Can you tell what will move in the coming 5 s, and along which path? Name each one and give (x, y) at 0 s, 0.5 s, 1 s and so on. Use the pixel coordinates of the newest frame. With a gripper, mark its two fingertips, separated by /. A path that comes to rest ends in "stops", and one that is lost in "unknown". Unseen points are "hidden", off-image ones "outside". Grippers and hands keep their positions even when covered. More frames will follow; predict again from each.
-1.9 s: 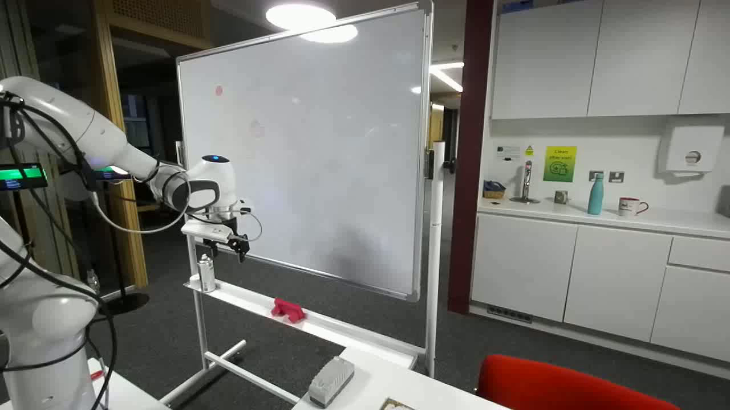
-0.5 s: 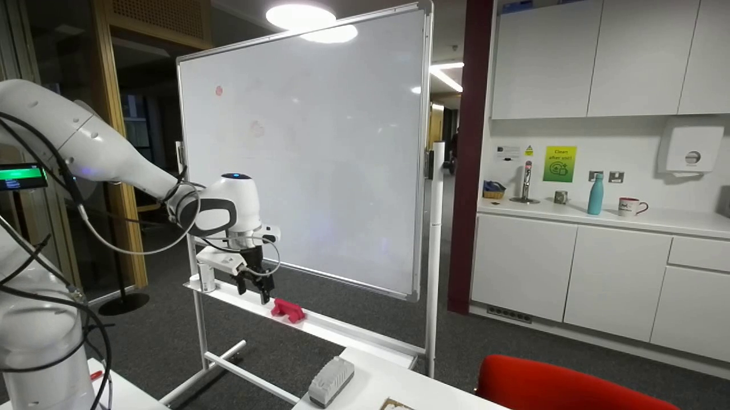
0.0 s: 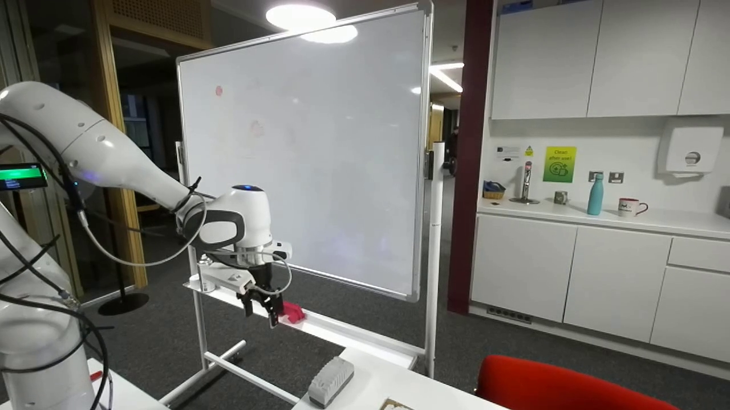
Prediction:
gripper: (274, 326)/(251, 316) (287, 319)/(262, 316) (303, 344)/(277, 338) (312, 358)/(286, 346) (321, 347)/(296, 339) (328, 364)/(304, 351) (345, 385)/(318, 371) (346, 376)/(319, 365) stops

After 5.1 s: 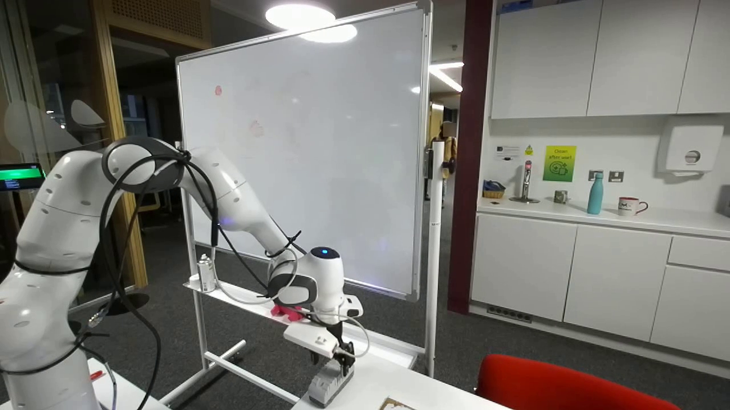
grey whiteboard eraser: (331, 382) (332, 380) (333, 379) (313, 358) (293, 335) (277, 317) (262, 299) (253, 279) (249, 258) (245, 237) (240, 218)
gripper: (344, 376)/(317, 364) (347, 380)/(323, 369) (344, 379)/(329, 371) (328, 354)/(313, 349) (297, 328)/(283, 324) (275, 295)/(263, 296) (261, 282)/(250, 285) (261, 283)/(250, 285) (260, 282)/(249, 284) (254, 248)/(243, 252) (241, 200)/(230, 205)

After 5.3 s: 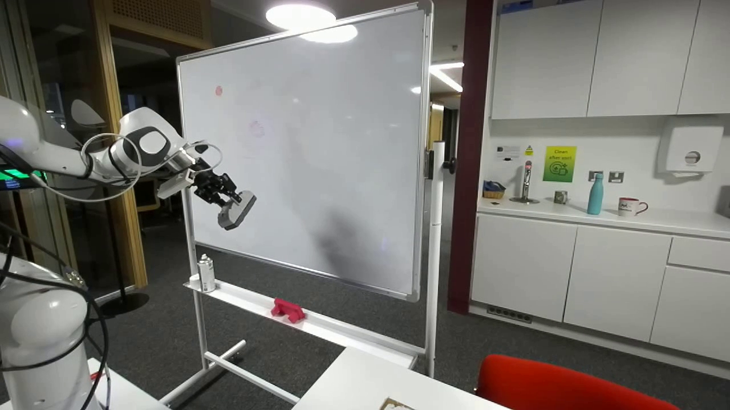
grey whiteboard eraser: (237, 210) (237, 207) (236, 180) (233, 147) (241, 142) (249, 140) (251, 145) (250, 137) (250, 126) (261, 118) (253, 128)
gripper: (241, 203)/(230, 208) (241, 201)/(230, 206) (240, 174)/(229, 180) (235, 140)/(225, 146) (250, 132)/(241, 139) (251, 134)/(242, 142) (254, 139)/(245, 146) (252, 138)/(243, 146) (252, 118)/(244, 126) (263, 111)/(254, 120) (256, 122)/(247, 129)

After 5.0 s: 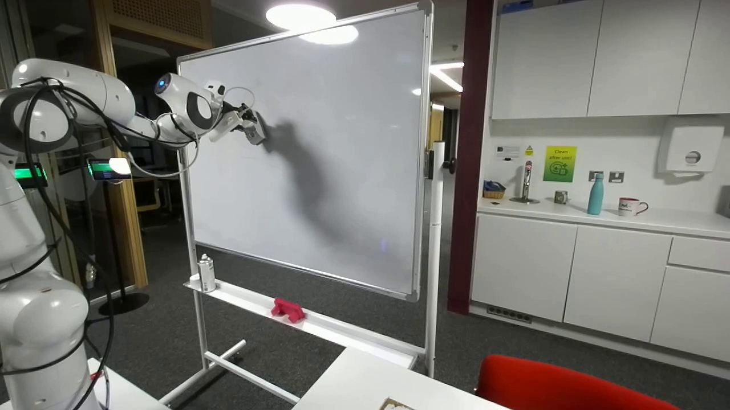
grey whiteboard eraser: (253, 128) (254, 128) (258, 128) (258, 122) (257, 126) (256, 131) (255, 147) (255, 153) (242, 137) (228, 120) (216, 111)
gripper: (256, 122)/(247, 129) (256, 121)/(246, 129) (258, 122)/(249, 130) (257, 114)/(248, 122) (254, 110)/(245, 118) (254, 122)/(245, 131) (254, 140)/(246, 149) (254, 146)/(245, 155) (249, 128)/(241, 138) (227, 111)/(219, 120) (207, 104)/(199, 115)

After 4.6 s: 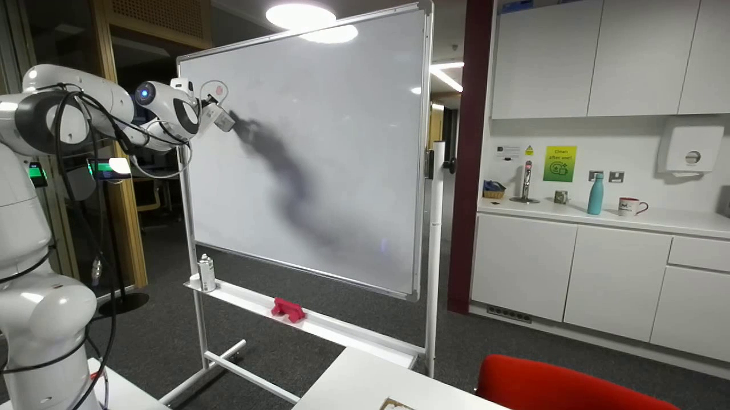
grey whiteboard eraser: (222, 117) (214, 109) (208, 102) (209, 102) (209, 102) (209, 103) (211, 105) (210, 94) (211, 83) (217, 78) (220, 82)
gripper: (220, 110)/(213, 119) (206, 101)/(199, 111) (207, 93)/(200, 104) (208, 93)/(201, 104) (208, 93)/(201, 104) (208, 95)/(201, 105) (210, 97)/(204, 107) (209, 88)/(204, 99) (204, 71)/(201, 83) (212, 70)/(211, 83) (213, 72)/(212, 85)

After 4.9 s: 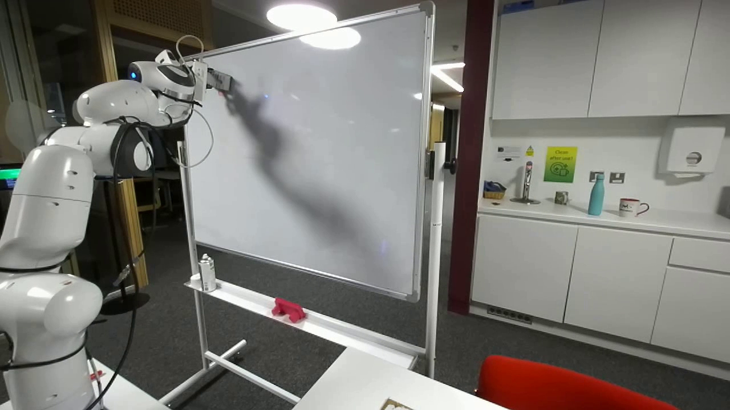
grey whiteboard eraser: (220, 81) (220, 92) (220, 102) (220, 112) (219, 106) (219, 92) (218, 93) (216, 99) (214, 103) (214, 103) (215, 88)
gripper: (213, 72)/(212, 85) (215, 80)/(214, 93) (215, 93)/(213, 105) (216, 107)/(214, 119) (216, 101)/(212, 113) (216, 80)/(214, 92) (216, 84)/(213, 96) (213, 97)/(210, 109) (212, 105)/(208, 116) (213, 92)/(209, 104) (217, 73)/(214, 86)

